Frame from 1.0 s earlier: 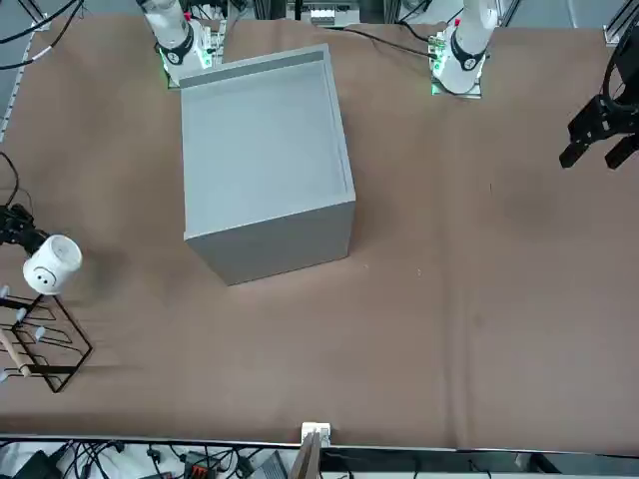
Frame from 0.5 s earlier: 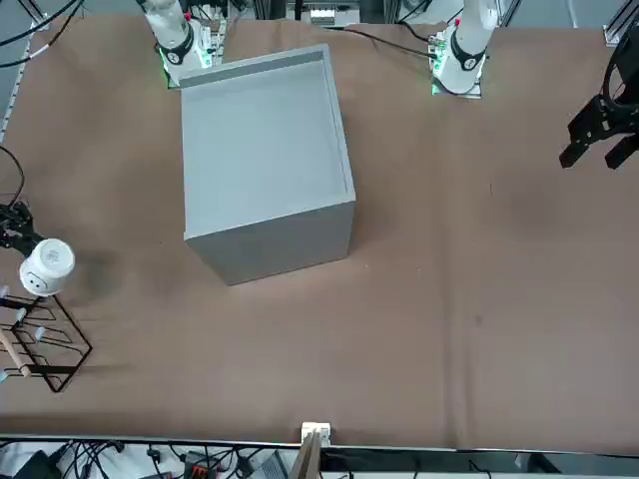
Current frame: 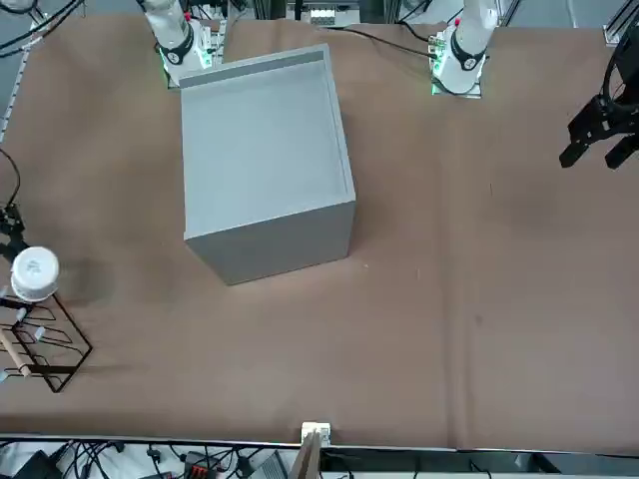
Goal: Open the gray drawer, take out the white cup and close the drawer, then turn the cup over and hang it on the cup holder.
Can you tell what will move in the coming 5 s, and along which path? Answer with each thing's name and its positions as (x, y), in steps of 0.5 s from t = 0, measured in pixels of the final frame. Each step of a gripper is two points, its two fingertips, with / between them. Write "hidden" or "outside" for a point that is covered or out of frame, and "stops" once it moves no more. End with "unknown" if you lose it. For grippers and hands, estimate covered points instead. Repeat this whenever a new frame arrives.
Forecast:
white cup with black handle: (35, 273) (20, 280) (15, 284) (5, 291) (4, 296) (10, 297) (14, 299) (17, 302) (19, 306) (21, 309) (28, 311)
left gripper: (26, 255)/(17, 261) (9, 260)/(2, 264) outside outside outside (4, 273)/(0, 276) (7, 276)/(1, 279) (10, 280)/(3, 283) (12, 285)/(4, 288) (14, 288)/(6, 291) (19, 287)/(3, 296)

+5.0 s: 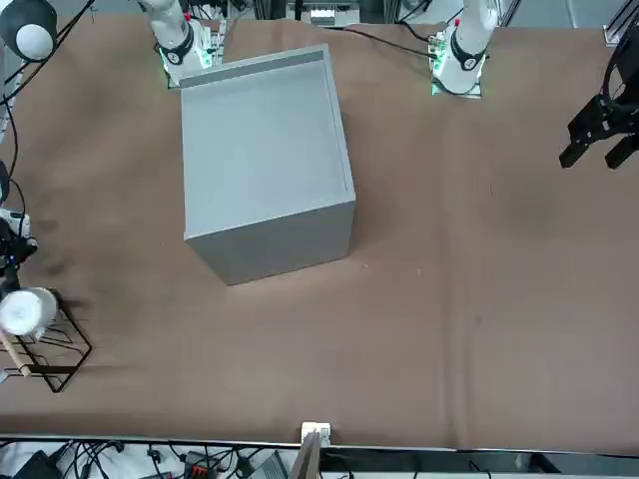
left gripper: (19, 287)/(3, 296) (19, 274)/(0, 277) (9, 264)/(0, 267) outside outside outside outside (67, 158)/(26, 163) (81, 138)/(41, 142) (84, 134)/(44, 138) (91, 134)/(49, 139)

